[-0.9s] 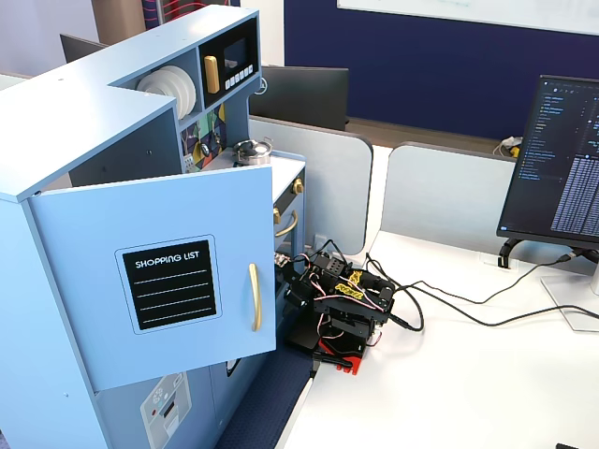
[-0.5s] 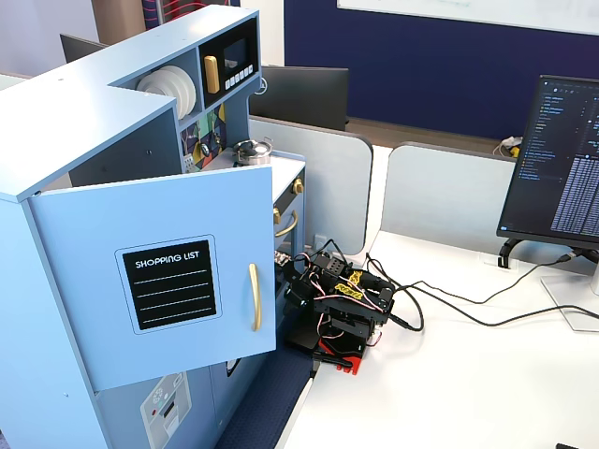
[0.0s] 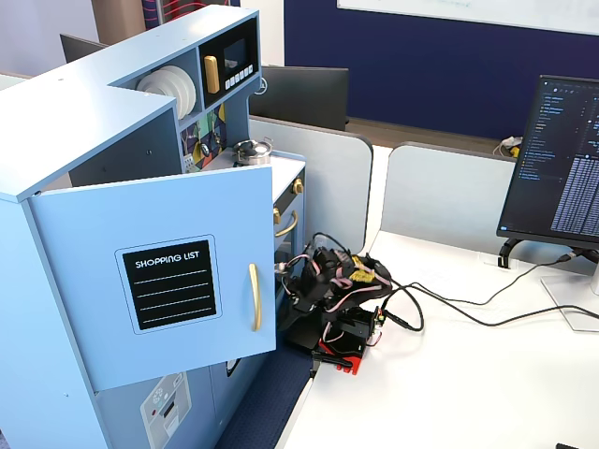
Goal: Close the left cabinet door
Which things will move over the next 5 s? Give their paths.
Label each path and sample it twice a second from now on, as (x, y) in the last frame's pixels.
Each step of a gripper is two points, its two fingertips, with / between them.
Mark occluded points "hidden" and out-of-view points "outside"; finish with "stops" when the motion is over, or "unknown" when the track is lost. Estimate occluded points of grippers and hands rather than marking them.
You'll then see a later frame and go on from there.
blue cabinet door with shopping list: (166, 274) (166, 274) (166, 274) (168, 274) (165, 269) (149, 251) (124, 241) stops
black robot gripper: (276, 327)/(281, 331) (300, 355)/(315, 360) (302, 376)/(316, 384) (282, 392)/(296, 399) (253, 384)/(264, 393) (193, 322)/(200, 334) (172, 287)/(175, 298) (203, 285)/(205, 292) (244, 294)/(247, 298) (279, 311)/(282, 315) (280, 315)/(284, 317)

